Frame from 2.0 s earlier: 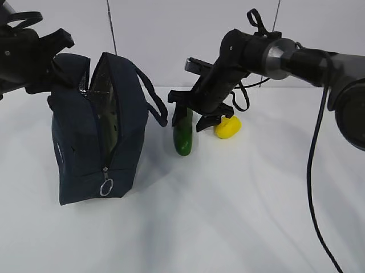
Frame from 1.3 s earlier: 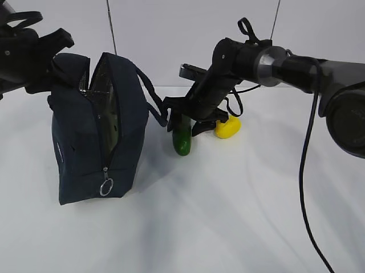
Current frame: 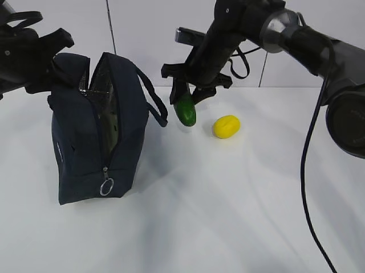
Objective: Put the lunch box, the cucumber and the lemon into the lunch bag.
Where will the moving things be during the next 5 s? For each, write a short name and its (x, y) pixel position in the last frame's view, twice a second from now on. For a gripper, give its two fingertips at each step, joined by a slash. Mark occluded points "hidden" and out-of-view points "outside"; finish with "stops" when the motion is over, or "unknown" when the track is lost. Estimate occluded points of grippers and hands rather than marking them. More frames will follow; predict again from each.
green cucumber: (184, 104) (162, 72) (139, 41) (128, 46) (121, 63) (113, 94) (112, 106) hidden hidden hidden hidden
robot's right gripper: (170, 100)/(186, 102) (155, 56)/(173, 61) (126, 21)/(146, 31) (108, 21)/(131, 32) (98, 60)/(123, 67) (92, 96)/(116, 99) (84, 86)/(112, 90) (107, 63)/(136, 63) (184, 42)/(212, 38) (221, 106)/(246, 97) (228, 112)/(255, 104)

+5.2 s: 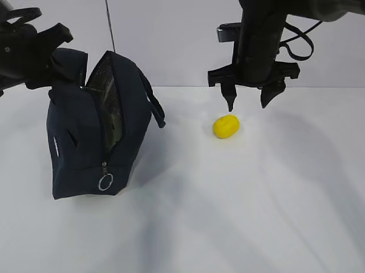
robot's right gripper: (229, 110)/(258, 106) (215, 108)/(241, 119) (219, 108)/(242, 121) (213, 117)/(233, 131) (212, 115)/(233, 132) (213, 123)/(233, 140) (214, 120)/(233, 137) (218, 118)/(236, 136) (218, 121)/(236, 139) (217, 120)/(234, 138) (218, 121)/(232, 136)

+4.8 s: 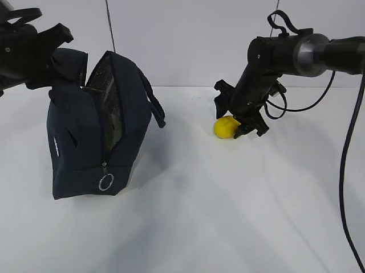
yellow lemon: (226, 126) (226, 127) (227, 116) (229, 86) (199, 53) (166, 18) (136, 14) (129, 51) (121, 78) (111, 76) (108, 78)
robot's right gripper: (217, 120)/(234, 137) (219, 122)/(232, 135) (218, 114)/(232, 125) (219, 86)/(236, 95) (189, 48)/(206, 59) (159, 3)/(176, 19) (116, 10)/(139, 23) (112, 57)/(134, 62) (99, 72)/(121, 77) (91, 70)/(114, 77) (89, 72)/(110, 78)

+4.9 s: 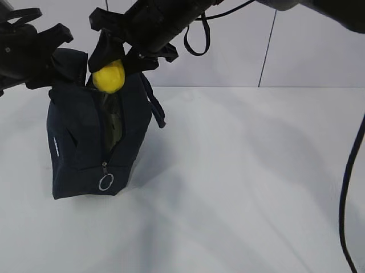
navy lunch bag: (98, 125) (98, 125) (98, 125) (98, 125) (98, 125) (97, 125) (106, 120) (129, 108) (151, 132) (163, 143) (168, 144)
yellow lemon: (109, 75) (104, 90) hidden hidden hidden hidden hidden hidden hidden hidden hidden
pale green lunch box: (108, 135) (108, 135) (108, 135) (108, 135) (108, 135) (108, 135) (116, 131) (136, 120) (162, 143) (175, 156) (180, 155)
robot's left gripper: (73, 78)/(73, 77) (73, 78)/(73, 77) (73, 77)/(73, 77) (73, 77)/(73, 77) (73, 77)/(73, 77) (73, 77)/(73, 77) (75, 80)/(75, 80) (99, 77)/(99, 77) (123, 84)/(123, 84) (134, 92)/(135, 92) (144, 98)/(145, 97)
robot's right gripper: (90, 70)/(112, 76) (80, 74)/(107, 81) (80, 73)/(108, 80) (136, 40)/(159, 48) (135, 67)/(154, 73) (125, 92)/(141, 97) (133, 91)/(134, 92) (150, 62)/(151, 63) (178, 94)/(179, 94) (196, 116)/(197, 116) (210, 113)/(211, 113)

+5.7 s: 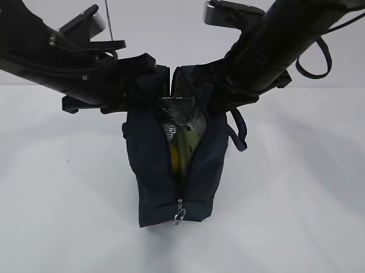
robot's left gripper: (150, 104)/(150, 104) (149, 100)/(155, 97) (140, 101)/(164, 88) (104, 66)/(134, 54) (41, 81)/(73, 73) outside outside outside outside outside outside
robot's right gripper: (209, 112)/(210, 112) (207, 116)/(212, 116) (196, 116)/(221, 114) (215, 100)/(241, 96) (259, 145)/(288, 138) (338, 185)/(363, 172) (283, 189)/(309, 178) (303, 148)/(334, 139) (286, 166)/(317, 160) (251, 167)/(285, 157) (216, 192)/(251, 179)

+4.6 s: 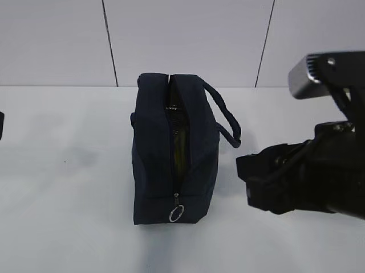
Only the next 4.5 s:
robot's left gripper: outside outside/(0, 121) outside/(3, 98) outside/(4, 92) stops
robot's right gripper: (239, 171)/(273, 160) (204, 208)/(239, 193) (175, 236)/(209, 217) (156, 266)/(188, 240) (151, 269)/(181, 243) (157, 250)/(188, 229) (149, 237)/(182, 219) (150, 228)/(183, 214) (160, 217)/(192, 208) (153, 222)/(185, 215)

